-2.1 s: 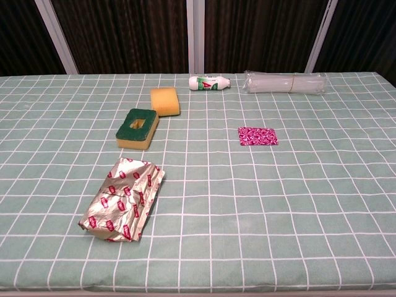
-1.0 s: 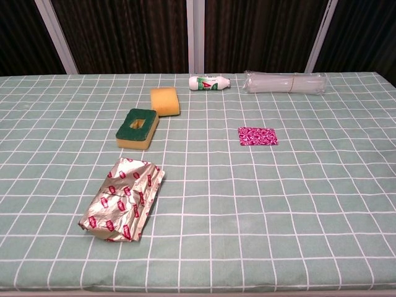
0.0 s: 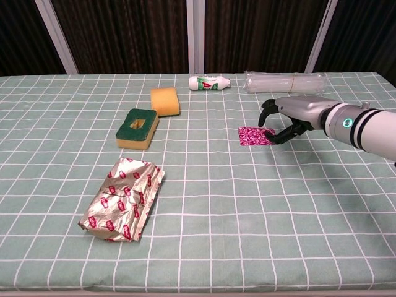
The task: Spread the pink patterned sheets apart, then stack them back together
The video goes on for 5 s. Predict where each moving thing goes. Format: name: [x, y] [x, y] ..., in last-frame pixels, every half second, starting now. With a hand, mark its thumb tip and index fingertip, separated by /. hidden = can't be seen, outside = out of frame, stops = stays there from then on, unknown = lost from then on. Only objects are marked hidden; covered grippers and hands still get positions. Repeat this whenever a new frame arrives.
pink patterned card: [258, 136] [257, 136] [260, 143] [274, 165] stops
pink patterned card: [258, 137] [258, 137] [259, 140] [262, 145] [262, 145] [269, 146] [294, 149] [315, 153] stops
right robot hand: [265, 132]/[260, 126] [257, 131]/[252, 129] [261, 140]/[254, 138] [288, 160]/[277, 156] [275, 145]/[265, 143] [268, 148]/[259, 145] [298, 153]/[288, 148] [317, 144]/[309, 134] [306, 116]/[305, 94] [281, 135]/[265, 111] [270, 145]/[256, 123]

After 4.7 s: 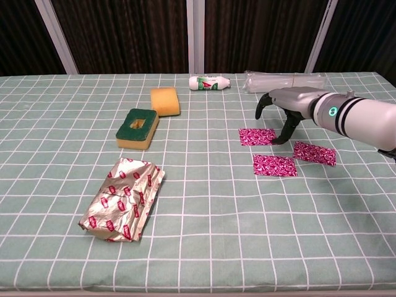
pink patterned card: [259, 137] [259, 137] [259, 137] [257, 137] [259, 132] [276, 136] [283, 153] [277, 160] [272, 163] stops
right robot hand: [272, 142]/[257, 118] [268, 148]/[256, 127] [267, 147]/[256, 129] [265, 147]/[254, 129] [266, 141]/[256, 125] [282, 146]/[275, 129] [288, 164]/[282, 145] [283, 171]/[277, 152] [278, 175]/[271, 155] [282, 176]/[274, 153] [296, 171]/[288, 145]

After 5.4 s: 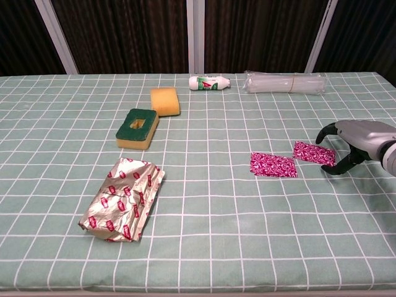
pink patterned card: [314, 153] [314, 153] [315, 153] [315, 153] [314, 152] [300, 149] [283, 148] [271, 159] [272, 161] stops
right robot hand: [322, 167]/[317, 143] [316, 166]/[312, 143] [312, 164]/[310, 143] [312, 164]/[311, 144] [312, 163]/[312, 144] [301, 159]/[298, 140] [286, 157]/[281, 139] [273, 168]/[267, 150] [275, 171]/[267, 150] [280, 166]/[271, 144] [293, 147]/[285, 121]

